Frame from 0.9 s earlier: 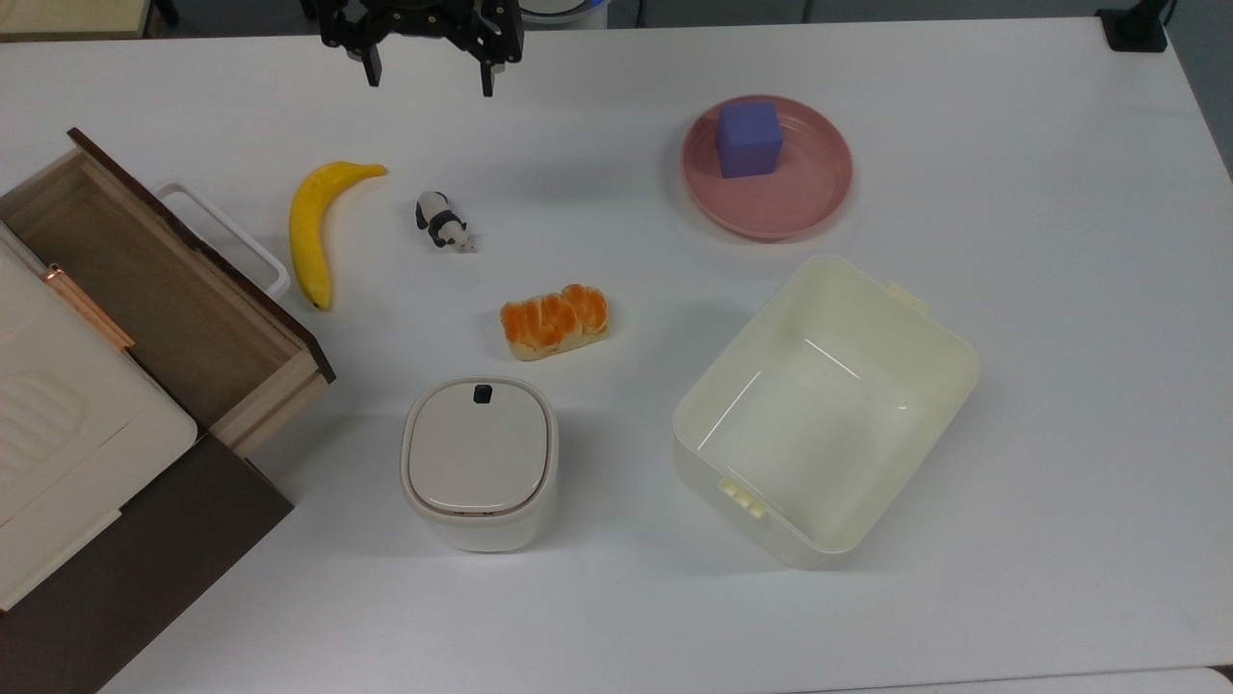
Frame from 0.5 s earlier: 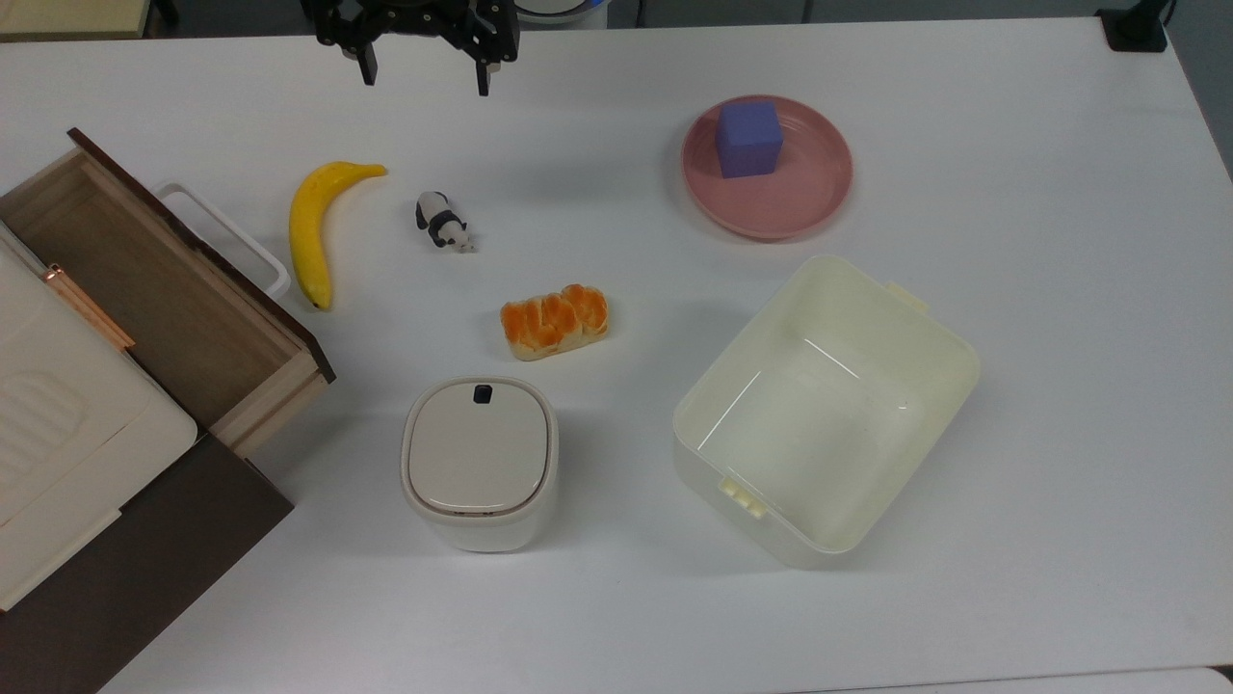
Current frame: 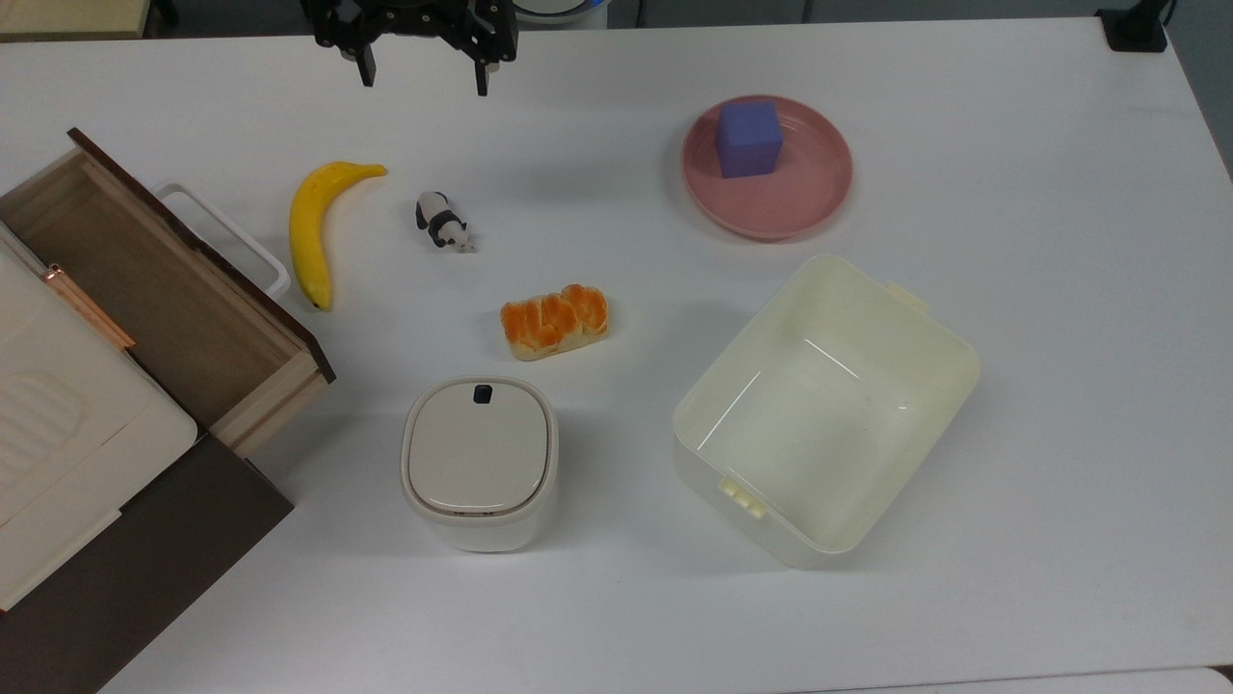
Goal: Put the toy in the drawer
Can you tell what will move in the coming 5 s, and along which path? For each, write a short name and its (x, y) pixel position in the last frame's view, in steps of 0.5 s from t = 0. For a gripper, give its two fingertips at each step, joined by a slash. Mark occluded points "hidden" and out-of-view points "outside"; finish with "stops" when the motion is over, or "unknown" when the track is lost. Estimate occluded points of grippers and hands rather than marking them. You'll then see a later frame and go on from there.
black and white panda toy: (443, 222) (443, 222) (443, 222) (443, 222) (443, 222) (443, 222) (412, 193) (315, 146) (174, 223) (130, 270) (129, 272)
gripper: (374, 79)/(478, 85) (349, 84)/(453, 75) (353, 119)/(444, 95) (382, 171)/(459, 141) (398, 212)/(468, 183) (419, 215)/(447, 203) (389, 189)/(420, 176) (290, 131)/(329, 118) (127, 214)/(171, 203) (88, 270)/(162, 248) (133, 261)/(211, 244)

